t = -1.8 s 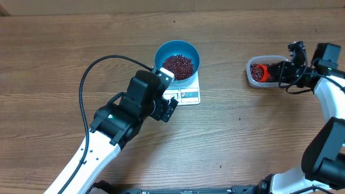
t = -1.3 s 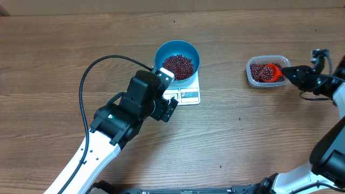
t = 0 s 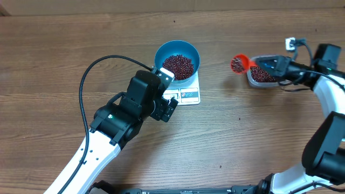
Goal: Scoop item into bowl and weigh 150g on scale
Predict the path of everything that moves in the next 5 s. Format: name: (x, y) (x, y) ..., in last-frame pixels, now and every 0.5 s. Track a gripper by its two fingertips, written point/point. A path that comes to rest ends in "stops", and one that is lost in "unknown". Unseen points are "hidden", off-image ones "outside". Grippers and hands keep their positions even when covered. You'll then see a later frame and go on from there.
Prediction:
orange measuring scoop: (242, 64) (215, 58) (200, 58) (188, 57) (189, 54) (189, 53) (191, 50) (205, 44) (218, 37) (229, 32) hidden
robot's right gripper: (255, 61)/(255, 61) (229, 54)/(229, 54) (211, 52)/(211, 52) (195, 54)/(195, 54) (196, 53)/(196, 53) (196, 53)/(196, 53) (196, 53)/(196, 53) (196, 50)/(196, 50) (201, 39)/(201, 39) (243, 38)/(243, 38) (278, 52)/(278, 52)

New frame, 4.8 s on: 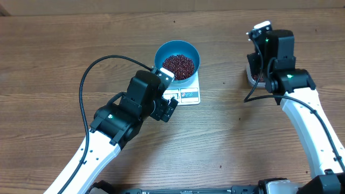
orange measuring scoop: hidden hidden hidden (261, 73) (267, 70) (263, 64) (231, 59) (202, 56) (195, 53) stops
robot's right gripper: (262, 49)/(262, 49) (276, 65)/(276, 65) (268, 70)/(268, 70) (261, 69)/(261, 69) (277, 67)/(277, 67) (279, 62)/(279, 62) (240, 56)/(240, 56) (212, 51)/(212, 51) (202, 50)/(202, 50) stops

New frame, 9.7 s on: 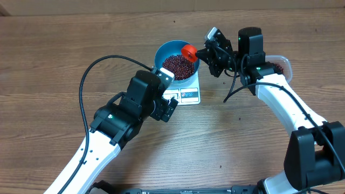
orange measuring scoop: (190, 53) (190, 53) (190, 51) (191, 52) (191, 52) (219, 36) (249, 55) (263, 68) (263, 73) (266, 70) (256, 64)
robot's right gripper: (197, 54)/(197, 54) (197, 54)/(197, 54) (197, 52)/(197, 52) (197, 53)/(197, 53) (197, 53)/(197, 53) (220, 36)/(220, 36) (263, 53)/(263, 53) (266, 65)/(266, 65) (264, 71)/(264, 71) (278, 67)/(278, 67) (266, 61)/(266, 61)

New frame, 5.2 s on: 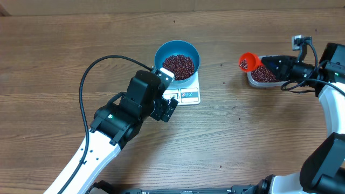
orange measuring scoop: (250, 62) (225, 59) (200, 55) (197, 50) (193, 52) stops
robot's right gripper: (262, 60)/(262, 60) (224, 54)/(224, 54) (203, 53)/(203, 53) (206, 49)/(206, 49) (199, 53)/(199, 53) stops

